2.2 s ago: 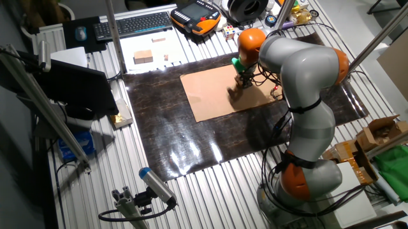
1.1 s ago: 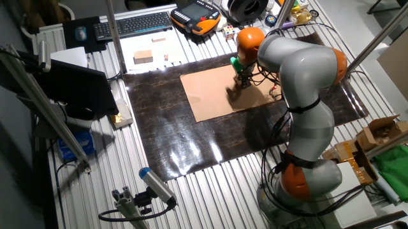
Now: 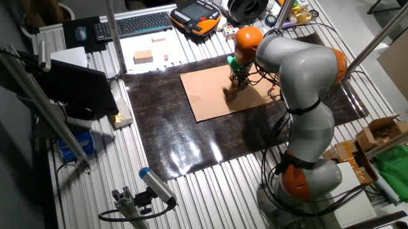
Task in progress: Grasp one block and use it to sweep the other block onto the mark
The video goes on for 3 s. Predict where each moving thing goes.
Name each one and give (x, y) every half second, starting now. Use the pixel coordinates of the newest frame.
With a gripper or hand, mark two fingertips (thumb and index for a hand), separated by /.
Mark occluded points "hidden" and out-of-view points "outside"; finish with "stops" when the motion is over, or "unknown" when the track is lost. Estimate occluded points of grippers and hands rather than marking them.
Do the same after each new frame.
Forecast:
human hand: outside outside outside outside (168, 1)/(166, 4) (192, 0)/(193, 3) (166, 4)/(163, 9)
gripper: (233, 79)/(237, 87) (232, 73)/(238, 86) (232, 74)/(237, 82) (232, 76)/(234, 79) stops

